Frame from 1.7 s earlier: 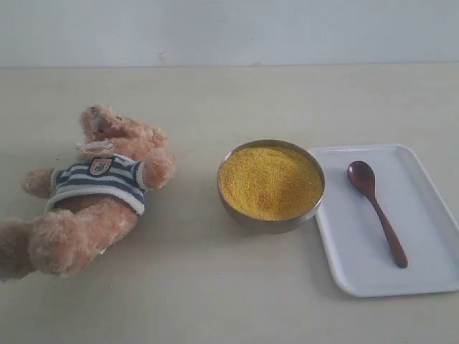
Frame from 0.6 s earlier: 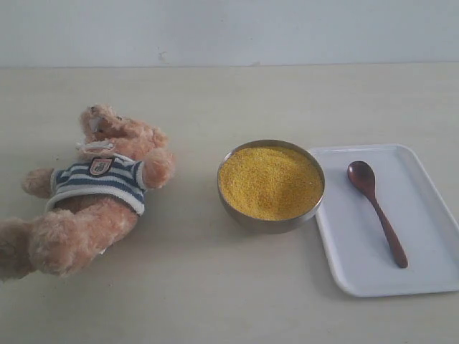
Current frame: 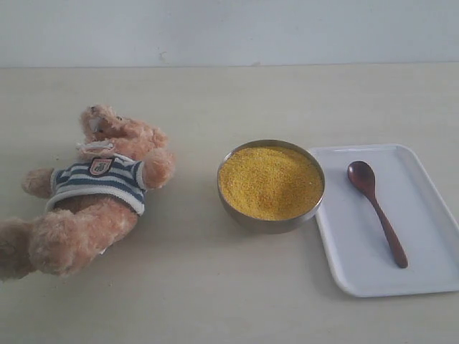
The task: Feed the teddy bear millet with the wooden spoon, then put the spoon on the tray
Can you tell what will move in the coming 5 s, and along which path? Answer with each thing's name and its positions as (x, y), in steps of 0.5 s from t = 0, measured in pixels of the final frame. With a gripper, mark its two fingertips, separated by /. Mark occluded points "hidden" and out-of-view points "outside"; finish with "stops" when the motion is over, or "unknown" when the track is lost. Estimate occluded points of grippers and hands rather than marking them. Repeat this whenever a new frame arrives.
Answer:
wooden spoon: (377, 209) (377, 209) (377, 209) (377, 209) (377, 209) (377, 209) (381, 213) (381, 177) (365, 146) (333, 154) (315, 154)
robot's right gripper: outside outside (425, 206)/(425, 206) (376, 212)/(409, 210) (370, 215)/(397, 214) (369, 225)/(395, 224) (380, 227)/(387, 227) (397, 190)/(404, 187) (381, 160)/(385, 152) (352, 160)/(354, 152) (341, 163)/(342, 155)

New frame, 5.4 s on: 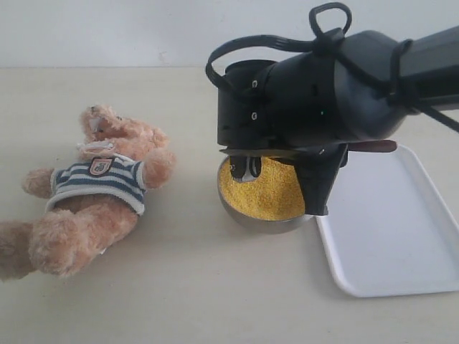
wooden spoon: (314, 150) (310, 160) (311, 172) (301, 174) (298, 185) (303, 191) (306, 190) (305, 187) (319, 171) (317, 173) (313, 174)
robot's right gripper: (341, 156)/(341, 148) (339, 168)/(339, 160) (339, 182)/(339, 175) (311, 186)/(313, 179) (305, 201)/(308, 194) (310, 215)/(314, 208) (316, 206)/(321, 200) (311, 210)/(316, 204) (328, 188)/(333, 183) (319, 192)/(324, 188) (319, 192)/(324, 188)

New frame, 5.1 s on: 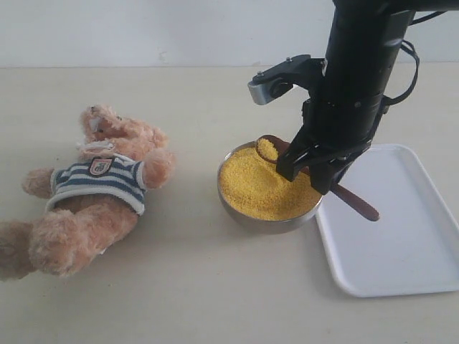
wooden spoon: (312, 175) (312, 175) (312, 175) (311, 174) (309, 173) (307, 172) (303, 171) (300, 170) stops
robot's left gripper: outside outside outside outside outside (55, 131)/(57, 130) (39, 173)/(77, 167) (61, 186)/(101, 180) (72, 180)/(119, 166) (46, 170)/(98, 160) (81, 202)/(132, 195)
robot's right gripper: (319, 193)/(324, 188) (319, 193)/(324, 188) (319, 193)/(324, 188) (317, 191)/(322, 187) (316, 190)/(321, 185) (315, 190)/(320, 186) (307, 192)/(312, 188) (305, 187)/(311, 183) stops

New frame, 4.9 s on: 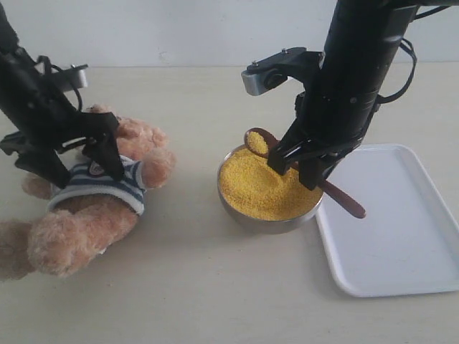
wooden spoon: (300, 170) (300, 170) (300, 170) (300, 170) (299, 169) (297, 159) (296, 141) (296, 133) stops
teddy bear in striped sweater: (91, 193) (92, 209) (90, 214) (92, 207) (94, 196) (95, 178) (94, 170) (93, 183) (98, 181) (103, 178) (105, 175)
robot's left gripper: (75, 188)/(126, 181) (82, 224)/(131, 217) (82, 227)/(131, 219) (85, 226)/(133, 218) (95, 205)/(130, 200) (96, 198)/(129, 195) (95, 175)/(98, 175) (94, 174)/(97, 174) (100, 178)/(114, 179) (98, 173)/(137, 172) (106, 175)/(144, 174)
robot's right gripper: (306, 187)/(311, 183) (306, 187)/(311, 183) (306, 187)/(311, 183) (306, 187)/(311, 183) (306, 187)/(311, 183) (303, 184)/(308, 180) (309, 149)/(314, 145) (305, 152)/(310, 147) stops

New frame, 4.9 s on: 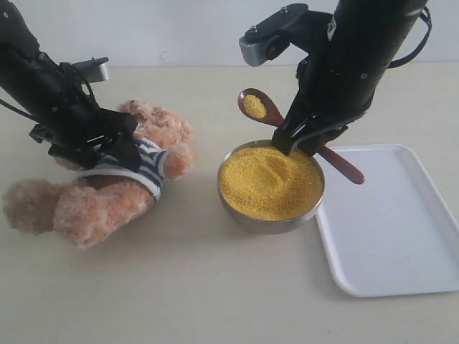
wooden spoon: (296, 133) (296, 133) (292, 132) (287, 131) (284, 130) (285, 129) (285, 129) (286, 129) (288, 129) (290, 124) (290, 125)
robot's left gripper: (104, 167)/(143, 166) (111, 185)/(149, 182) (121, 185)/(143, 183) (119, 169)/(126, 169) (116, 164)/(118, 164) (100, 158)/(138, 158) (88, 116)/(134, 115) (105, 179)/(148, 178) (126, 189)/(154, 191) (122, 188)/(146, 190) (101, 174)/(119, 179)
robot's right gripper: (305, 152)/(310, 147) (305, 152)/(310, 147) (305, 152)/(310, 147) (305, 152)/(310, 147) (295, 151)/(300, 145) (296, 151)/(301, 145) (296, 151)/(301, 145) (296, 150)/(301, 145) (298, 151)/(303, 145) (302, 146)/(307, 140) (302, 146)/(307, 140)

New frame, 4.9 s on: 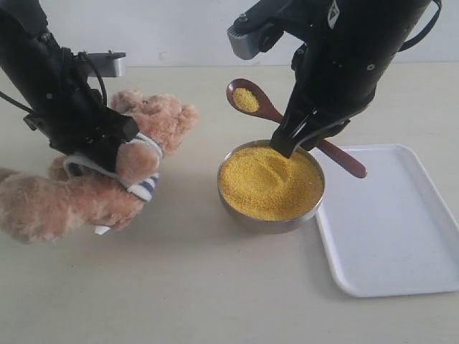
wooden spoon: (290, 125) (290, 125) (280, 139) (263, 135) (251, 127) (241, 123) (232, 120) (236, 122) (239, 124) (238, 125) (233, 128)
teddy bear in striped sweater: (100, 168) (98, 179) (101, 183) (109, 183) (115, 185) (120, 189) (124, 191) stops
robot's left gripper: (108, 174)/(126, 177) (98, 180)/(113, 189) (107, 188)/(121, 201) (114, 180)/(127, 193) (131, 187)/(143, 202) (138, 192)/(150, 207) stops
robot's right gripper: (302, 146)/(307, 140) (302, 146)/(307, 140) (301, 157)/(305, 151) (274, 148)/(278, 142) (256, 153)/(259, 147) (256, 152)/(260, 145) (243, 137)/(247, 131) (245, 144)/(248, 138) (252, 138)/(256, 132) (249, 140)/(253, 134) (248, 142)/(251, 135)

